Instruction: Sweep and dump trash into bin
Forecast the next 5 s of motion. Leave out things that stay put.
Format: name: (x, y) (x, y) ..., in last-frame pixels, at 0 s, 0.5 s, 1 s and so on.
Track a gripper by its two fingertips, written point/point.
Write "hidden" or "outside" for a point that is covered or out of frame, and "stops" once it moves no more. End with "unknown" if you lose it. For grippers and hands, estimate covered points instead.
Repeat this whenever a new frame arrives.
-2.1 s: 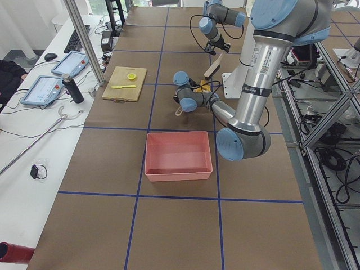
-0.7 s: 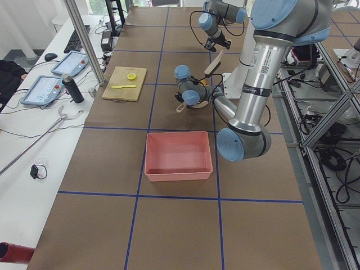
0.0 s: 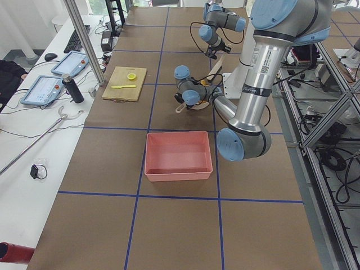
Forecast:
beige hand brush: (215, 69) (216, 70) (216, 72) (214, 74) (212, 75) (210, 74) (206, 68) (203, 66) (203, 69) (203, 73) (202, 74)
robot's right gripper: (231, 53)/(228, 52) (231, 56)/(228, 55) (231, 57)/(228, 57) (229, 61)/(226, 60) (225, 66)/(222, 65) (221, 67)/(218, 66) (222, 52)/(219, 50) (220, 51)/(217, 49) (219, 56)/(216, 55) (217, 62)/(214, 60) (216, 65)/(213, 64)

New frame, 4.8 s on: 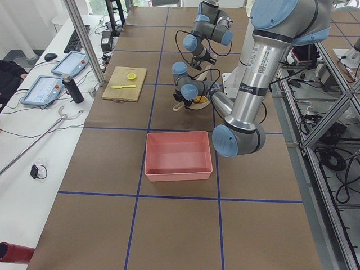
beige hand brush: (202, 75) (200, 70) (198, 65) (191, 54) (182, 38) (174, 27) (169, 19) (176, 18) (183, 18) (184, 20) (185, 22)
beige dustpan: (194, 101) (194, 101) (194, 101) (194, 101) (195, 99) (194, 95) (190, 88) (183, 86) (176, 84) (172, 99) (168, 115)
yellow corn cob: hidden hidden hidden hidden hidden hidden hidden hidden (166, 75) (162, 90) (157, 105)
ginger root: hidden hidden hidden hidden hidden hidden (197, 78) hidden hidden hidden (163, 100)
robot's left gripper: (185, 106)/(185, 106) (184, 106)/(185, 106) (185, 106)/(185, 106) (185, 105)/(185, 105) (187, 104)/(187, 104) (188, 101)/(189, 101) (187, 94)/(188, 94) (183, 88)/(183, 88) (177, 94)/(177, 94) (170, 108)/(171, 108) (173, 129)/(173, 129)
robot's right gripper: (216, 64)/(214, 63) (215, 65)/(212, 63) (215, 54)/(212, 53) (209, 41)/(207, 39) (200, 26)/(198, 24) (193, 20)/(192, 18) (188, 15)/(187, 13) (193, 15)/(193, 13) (200, 17)/(200, 16) (202, 19)/(202, 18) (202, 22)/(202, 21)

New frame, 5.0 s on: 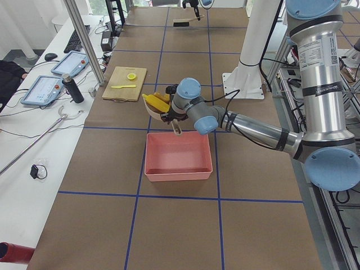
beige dustpan: (168, 113) (171, 144) (165, 149) (159, 147) (157, 129) (156, 112) (159, 99) (167, 92) (173, 93) stops
yellow corn cob: (157, 103) (161, 133) hidden hidden hidden hidden (176, 170) stops
yellow-brown potato: hidden (179, 135) (181, 144) (184, 152) (187, 150) (191, 148) stops
ginger root: (163, 98) (167, 126) (167, 133) (165, 138) (162, 144) (158, 150) (156, 154) stops
robot's left gripper: (173, 127)/(173, 127) (176, 155)/(177, 155) (166, 168)/(166, 168) (151, 160)/(152, 160) (145, 146)/(145, 147) (153, 125)/(153, 125) (158, 109)/(158, 109) (167, 101)/(167, 101) (174, 101)/(174, 101) stops
robot's right gripper: (202, 22)/(202, 21) (202, 25)/(202, 24) (201, 26)/(201, 23) (197, 25)/(197, 20) (186, 16)/(186, 12) (181, 11)/(181, 7) (180, 10)/(180, 5) (180, 9)/(181, 4) (181, 11)/(181, 6) (179, 11)/(179, 6) (178, 11)/(178, 6)

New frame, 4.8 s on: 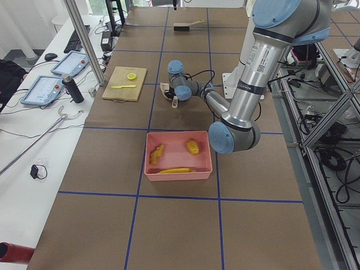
robot's left gripper: (176, 101)/(176, 101) (176, 102)/(176, 102) (174, 100)/(174, 100) (173, 100)/(175, 100) (167, 97)/(180, 99) (159, 97)/(173, 99) (138, 104)/(154, 106) (131, 135)/(147, 129) (140, 179)/(153, 164) (150, 196)/(159, 177) (163, 205)/(168, 184)

